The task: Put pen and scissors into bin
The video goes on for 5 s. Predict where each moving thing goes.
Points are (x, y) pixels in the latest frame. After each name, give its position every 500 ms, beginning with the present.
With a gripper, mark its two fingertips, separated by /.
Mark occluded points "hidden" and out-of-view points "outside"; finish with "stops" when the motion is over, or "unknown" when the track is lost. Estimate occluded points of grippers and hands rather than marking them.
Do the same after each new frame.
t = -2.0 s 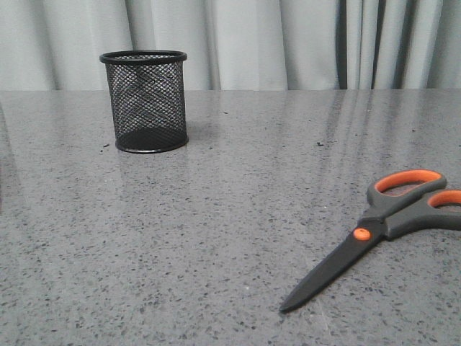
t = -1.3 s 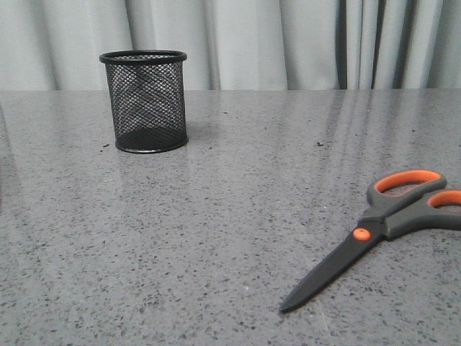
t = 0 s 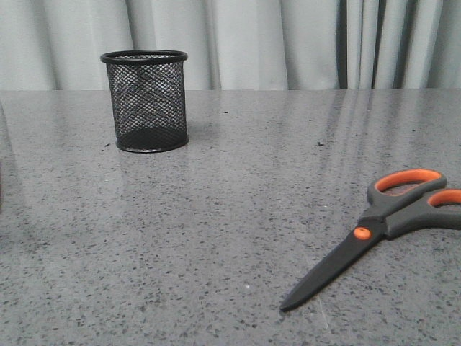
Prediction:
pink pen: hidden hidden hidden (1, 175) (5, 141) (93, 41) (144, 26) (151, 57) (146, 82) (145, 86) (145, 86)
left gripper: outside outside (14, 154)/(0, 162) (11, 158)/(0, 159) (27, 129)/(9, 133) outside (167, 12)/(156, 14) outside outside outside outside
right gripper: outside outside outside outside outside outside outside outside outside (390, 153)/(460, 180) (371, 170)/(451, 201)

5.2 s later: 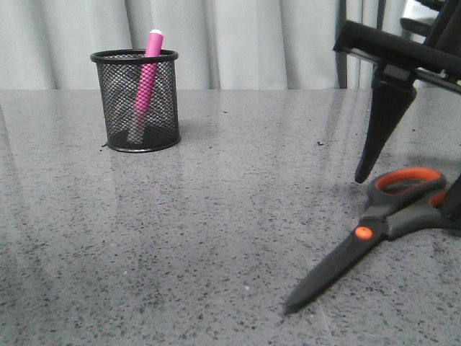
pink pen: (145, 86) (145, 86) (145, 86) (145, 86) (145, 86) (145, 86) (145, 86) (140, 86) (131, 86) (128, 86) (124, 85)
gray and orange scissors: (382, 226) (382, 226) (382, 226) (382, 226) (378, 226) (347, 159) (294, 48) hidden (132, 40) (134, 47) (129, 56)
right gripper: (359, 181)/(445, 216) (353, 189)/(444, 216) (347, 184)/(445, 210) (340, 180)/(445, 208) (326, 213)/(421, 244) (312, 152)/(377, 172) (283, 46)/(305, 53) outside (116, 25)/(132, 30) (119, 36)/(138, 39) outside

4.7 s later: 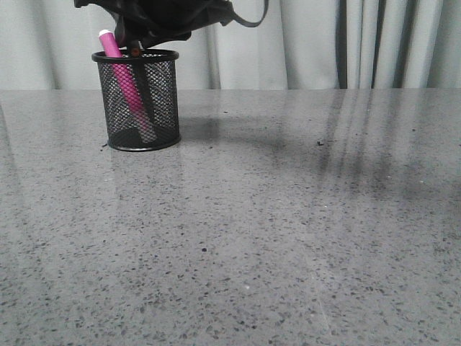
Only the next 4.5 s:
gray and orange scissors: (135, 52) (125, 59) stops

